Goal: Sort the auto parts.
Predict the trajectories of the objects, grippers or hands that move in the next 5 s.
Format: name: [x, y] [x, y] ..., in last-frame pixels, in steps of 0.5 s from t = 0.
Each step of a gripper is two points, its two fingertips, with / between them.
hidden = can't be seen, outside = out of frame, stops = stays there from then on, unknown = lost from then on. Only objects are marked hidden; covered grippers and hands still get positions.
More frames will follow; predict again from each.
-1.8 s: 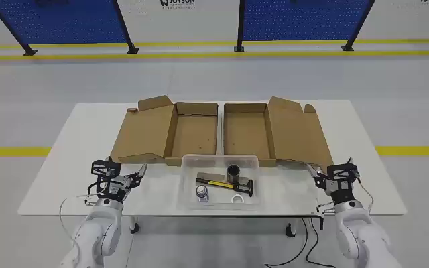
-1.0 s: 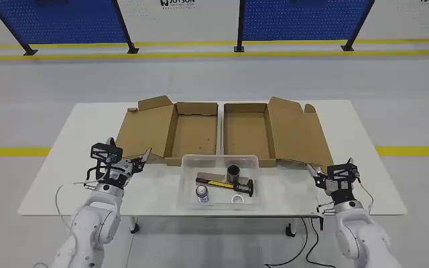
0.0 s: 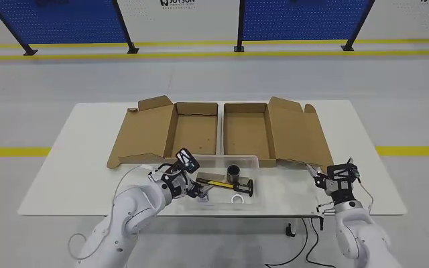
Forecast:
small spray can: [202, 194] [202, 194] [202, 194] [200, 193] [199, 192] [199, 190] [202, 183] [209, 186] [215, 195] [217, 199] [208, 177]
robot's left gripper: [188, 157]/[213, 188] [189, 166]/[213, 195] [193, 173]/[209, 192] [195, 177]/[207, 192] [196, 181]/[206, 194] [195, 180]/[205, 192] [199, 172]/[209, 184] [206, 167]/[217, 182] [215, 180]/[223, 198] [216, 182]/[223, 202] [205, 160]/[215, 175]

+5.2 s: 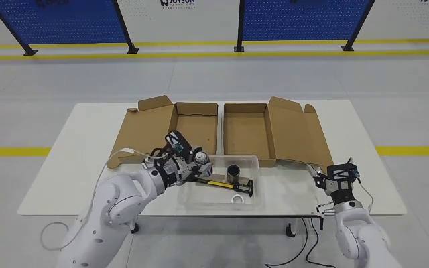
small spray can: [204, 163] [193, 145] [186, 138] [182, 137] [182, 141] [181, 144] [180, 145] [179, 146] [177, 146] hidden [177, 146]
robot's left gripper: [200, 150]/[211, 163] [187, 134]/[200, 142] [178, 124]/[192, 131] [176, 129]/[189, 134] [176, 133]/[188, 139] [175, 135]/[187, 141] [173, 138]/[186, 144] [171, 137]/[187, 143] [165, 129]/[195, 143] [175, 123]/[206, 142] [201, 132]/[230, 159]

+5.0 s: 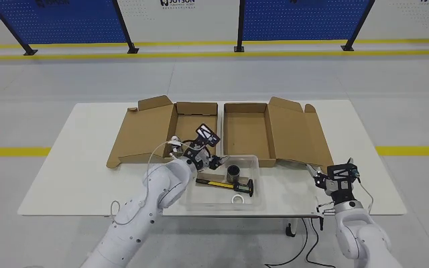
robot's left gripper: [201, 132]/[230, 159] [210, 145]/[239, 166] [205, 155]/[237, 164] [205, 162]/[237, 169] [207, 165]/[238, 170] [213, 165]/[230, 167] [215, 167]/[231, 170] [215, 171]/[230, 174] [219, 173]/[223, 174] [222, 170]/[223, 170] [222, 167]/[223, 168]

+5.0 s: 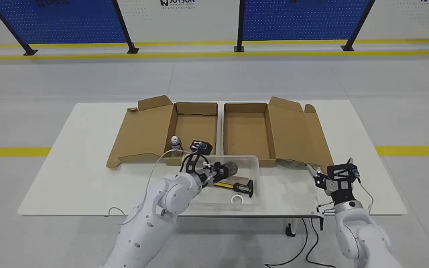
dark metal cylinder: [227, 170] [223, 175] [218, 178] [209, 154] [202, 141] [201, 142] [200, 142] [201, 137] [203, 138] [204, 141] [205, 144]
robot's left gripper: [222, 167]/[223, 168] [216, 172]/[217, 172] [211, 176]/[212, 176] [204, 150]/[205, 150] [196, 139]/[197, 139] [196, 141]/[196, 141] [195, 141]/[196, 141] [194, 136]/[195, 136] [200, 139]/[201, 139] [200, 143]/[201, 143] [200, 144]/[201, 144]

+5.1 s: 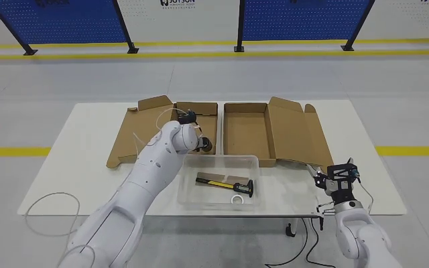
robot's left gripper: [200, 144]/[201, 144] [197, 146]/[206, 144] [198, 134]/[214, 134] [202, 132]/[218, 135] [212, 150]/[229, 154] [221, 166]/[237, 172] [224, 181]/[238, 188] [228, 190]/[242, 196] [226, 193]/[242, 198] [227, 196]/[242, 201] [227, 197]/[240, 201]

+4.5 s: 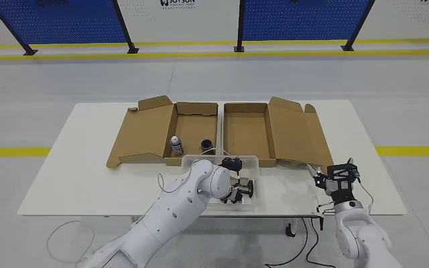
white ring: [237, 200] [237, 200] [237, 200] [237, 200] [237, 200] [237, 200] [236, 197] [235, 190] [234, 183] [233, 176] [230, 167]
robot's left gripper: [227, 196]/[242, 201] [227, 197]/[240, 201] [227, 198]/[238, 203] [227, 199]/[238, 203] [230, 200]/[235, 202] [232, 199]/[233, 200] [231, 197]/[231, 198] [228, 190]/[229, 190] [229, 179]/[230, 179] [227, 175]/[228, 176] [225, 158]/[226, 158]

